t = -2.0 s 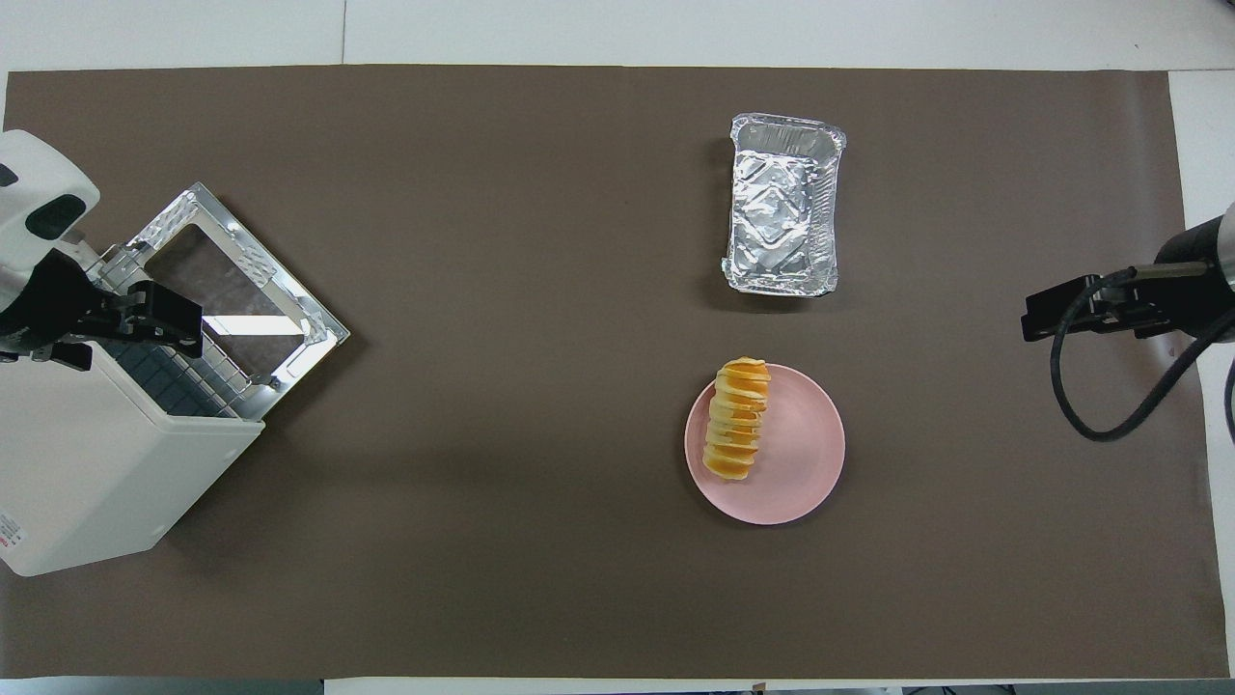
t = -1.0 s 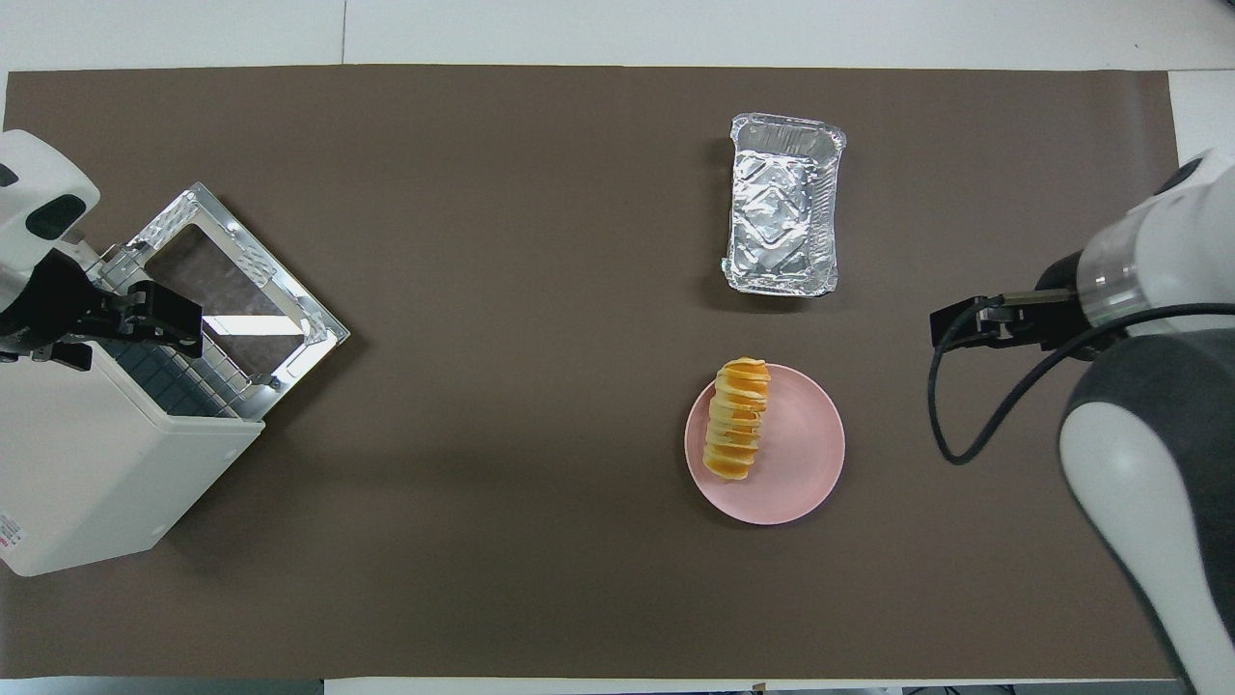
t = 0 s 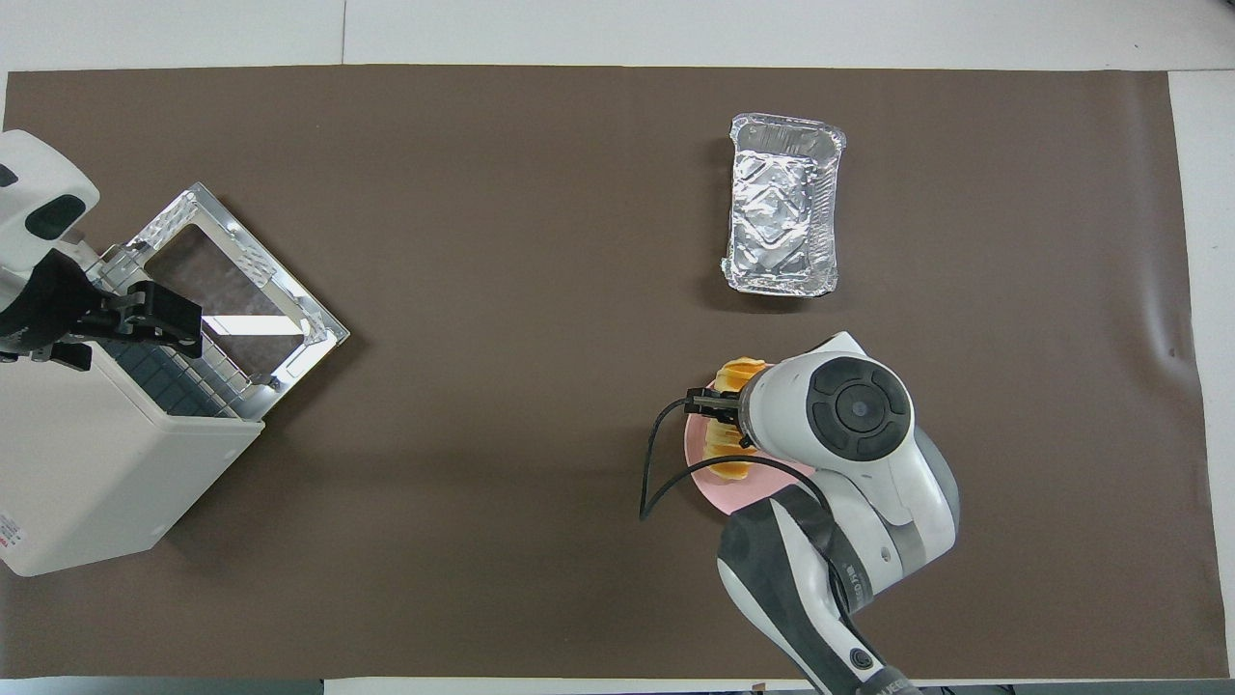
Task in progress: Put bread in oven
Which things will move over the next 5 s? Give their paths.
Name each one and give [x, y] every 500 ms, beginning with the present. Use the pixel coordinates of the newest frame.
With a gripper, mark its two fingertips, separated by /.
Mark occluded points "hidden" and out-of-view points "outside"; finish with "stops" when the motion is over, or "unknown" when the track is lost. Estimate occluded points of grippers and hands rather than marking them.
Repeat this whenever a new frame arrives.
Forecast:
yellow ridged bread: [735, 419] [735, 419] [733, 419] [743, 398] [791, 302] [803, 218] [784, 192] [770, 195] stops
robot's right gripper: [780, 418]/[709, 405] [773, 415]/[705, 402] [752, 411]/[718, 404] [742, 403]/[728, 401] [805, 292]/[790, 288] [826, 209]/[811, 207] [805, 179]/[792, 176] [786, 181]/[773, 179] [810, 178]/[753, 168] [859, 165]/[788, 156] [872, 172]/[805, 167]

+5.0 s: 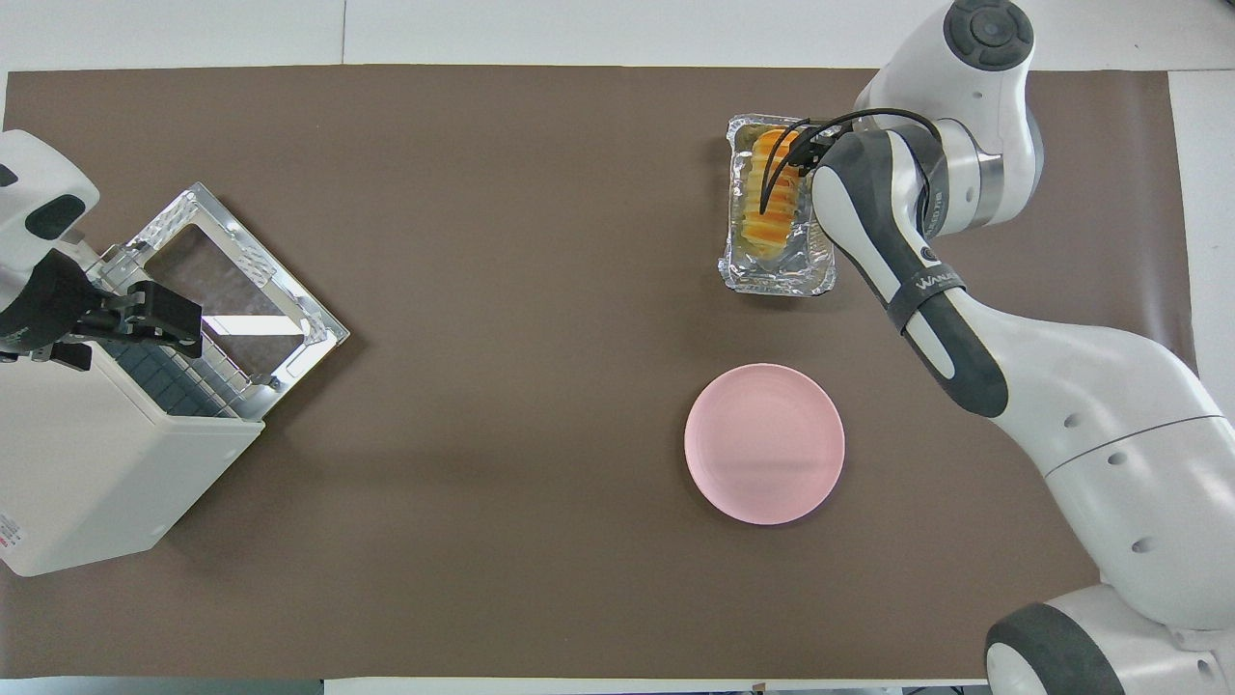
yellow ridged bread: [768, 195] [770, 195] [774, 196] [757, 199] [660, 223] [498, 287] [486, 337] [497, 358] [498, 359] [498, 359] hidden
aluminium foil tray: [780, 205] [781, 205] [783, 207] [762, 210] [656, 234] [486, 302] [480, 354] [495, 377] stops
robot's left gripper: [189, 344]/[84, 357] [189, 344]/[84, 357] [189, 344]/[84, 357] [189, 344]/[84, 357] [189, 344]/[84, 357] [189, 344]/[84, 357] [189, 344]/[84, 357] [189, 344]/[84, 357] [204, 345]/[99, 356] [384, 316]/[292, 319] [545, 360]/[469, 357]
robot's right gripper: [871, 173]/[804, 168] [846, 189]/[816, 187] [826, 187]/[824, 187] [828, 188]/[826, 188] [718, 217]/[717, 216] [553, 283]/[552, 282] [544, 342]/[543, 342] [555, 356]/[551, 355] [606, 325]/[547, 309] [789, 216]/[712, 205] [1019, 193]/[939, 186]

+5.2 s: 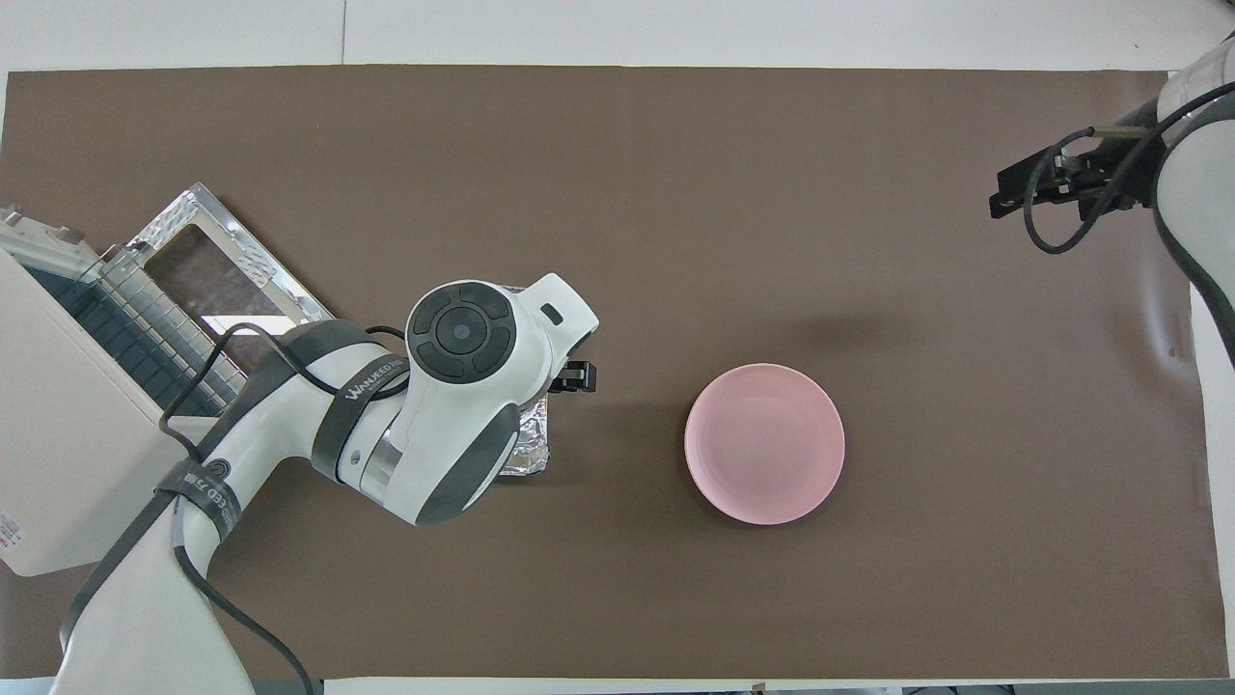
yellow ridged bread: hidden hidden [498, 359] hidden [347, 323] [212, 301] [146, 307] [129, 332] stops
aluminium foil tray: [496, 378] [497, 378] [497, 378] [474, 371] [338, 335] [207, 311] [146, 311] [129, 324] stops
robot's left gripper: [567, 379]/[493, 376] [600, 390]/[537, 391] [567, 382]/[547, 383] [534, 377]/[533, 377] [395, 296]/[394, 296] [254, 264]/[252, 265] [171, 263]/[170, 263] [173, 302]/[172, 302] [170, 318]/[168, 318] [181, 321]/[165, 330] [199, 292]/[141, 327]
robot's right gripper: [1083, 209]/[998, 208] [1159, 229]/[1059, 243] [1185, 271]/[1078, 289] [1190, 286]/[1085, 301] [1176, 298]/[1074, 312] stops

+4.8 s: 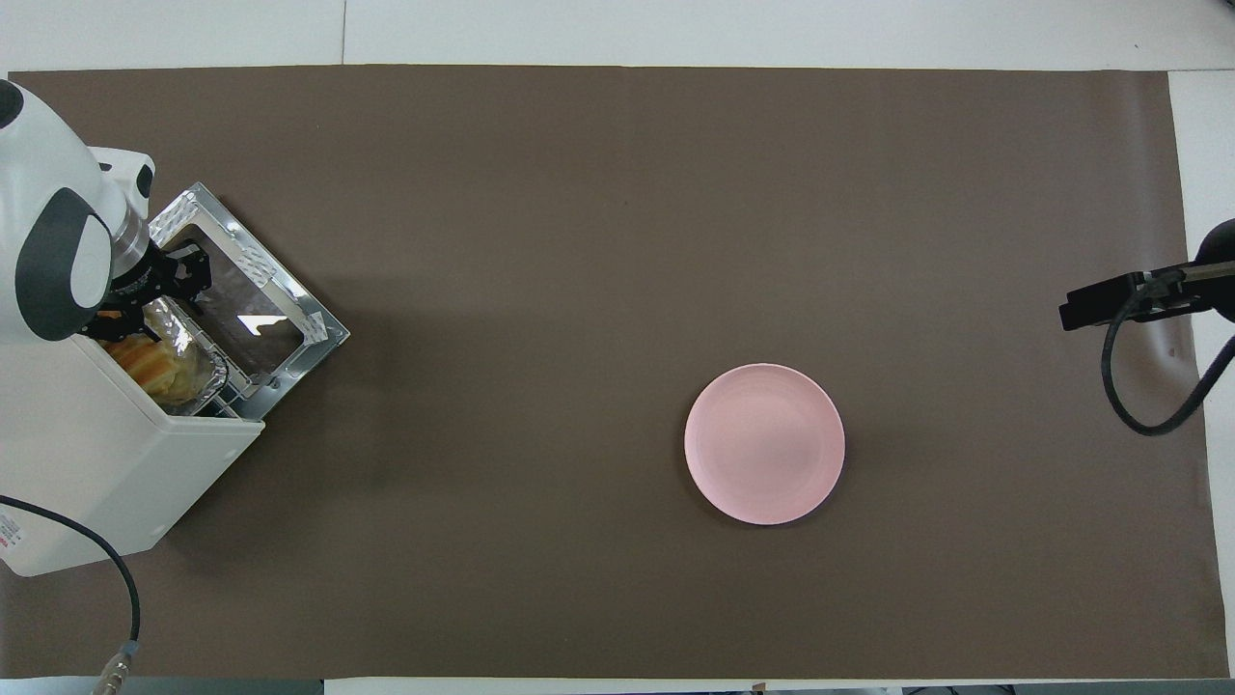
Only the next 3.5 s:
robot's left gripper: [189, 309]/[153, 332] [212, 273]/[136, 313] [207, 269]/[115, 297] [143, 317]/[38, 334] [133, 366]/[25, 374] [141, 370]/[33, 376] [141, 375]/[33, 381] [152, 370]/[45, 373]

